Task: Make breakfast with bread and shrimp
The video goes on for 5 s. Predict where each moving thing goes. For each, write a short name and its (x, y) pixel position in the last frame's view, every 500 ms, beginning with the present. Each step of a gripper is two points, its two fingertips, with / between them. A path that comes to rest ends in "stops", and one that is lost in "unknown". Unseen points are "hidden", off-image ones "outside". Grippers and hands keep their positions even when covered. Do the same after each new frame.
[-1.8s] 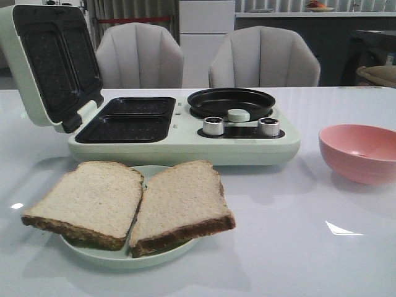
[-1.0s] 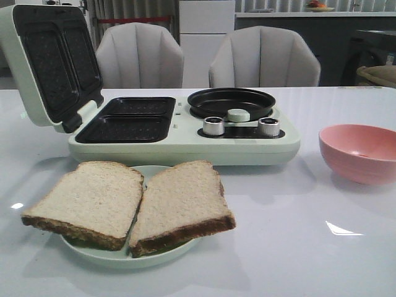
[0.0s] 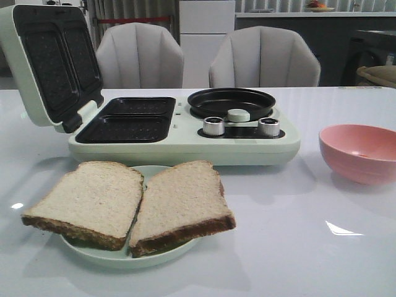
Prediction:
robot's left gripper: outside outside outside outside outside outside outside outside (34, 181)/(24, 233) (39, 209)/(26, 261) (55, 207)/(36, 256)

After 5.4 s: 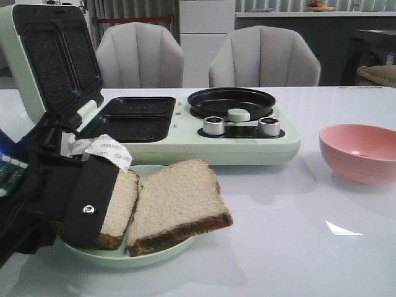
bread slice: (87, 204) (86, 195) (96, 156) (125, 64) (136, 50) (140, 71) (146, 78) (142, 87) (137, 98) stops
robot's left gripper: (48, 214)/(36, 243) (44, 216)/(37, 231) (46, 160)/(43, 174) (89, 21)/(92, 34) (109, 36)/(110, 46) (117, 59)/(119, 67) (124, 73)/(125, 80) (119, 89)/(120, 96) (112, 97)/(113, 105) (113, 93)/(116, 112) (108, 86)/(119, 111)

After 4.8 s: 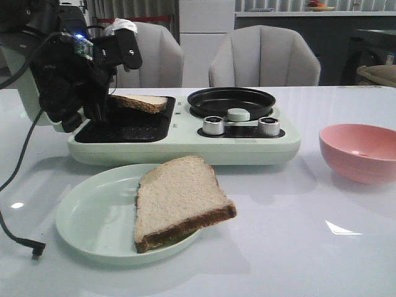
robot's left gripper: (111, 90)/(118, 115) (104, 79)/(116, 103) (91, 93)/(105, 116) (96, 46)/(114, 69) outside outside outside stops

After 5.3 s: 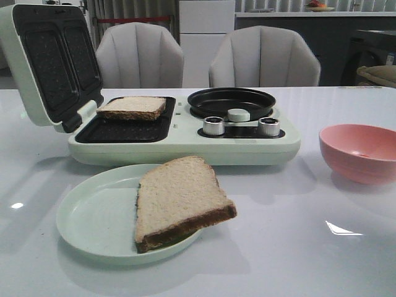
bread slice: (181, 202) (181, 202) (181, 202) (178, 203) (175, 203) (172, 165) (156, 103) (136, 75) (122, 99) (127, 115) (129, 116)
robot's right gripper: outside (280, 118)/(320, 135) (205, 153)/(234, 174) (188, 171)/(214, 192) (189, 175)/(204, 188) (187, 143)/(200, 154) (173, 69)/(184, 83) (146, 47)/(157, 60) (134, 74)/(145, 85) (137, 93)/(161, 108) (150, 55)/(177, 60)

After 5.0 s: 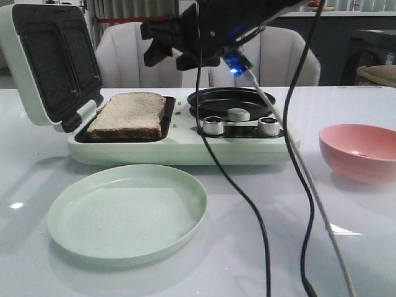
robot's right gripper: (150, 60)/(176, 65) outside outside outside outside outside stops

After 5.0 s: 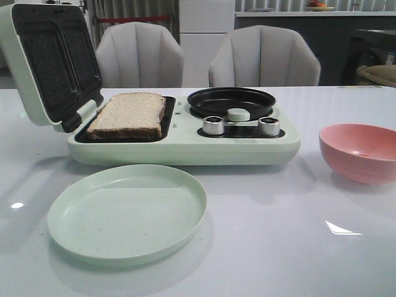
green sandwich maker lid: (53, 66) (56, 65) (59, 64) (92, 81) (123, 97) stops
robot's left gripper: outside outside/(7, 15) (24, 47)/(38, 30) (81, 35)/(96, 20) (150, 74)/(167, 66) (145, 72)/(162, 69) outside/(87, 5) outside outside stops

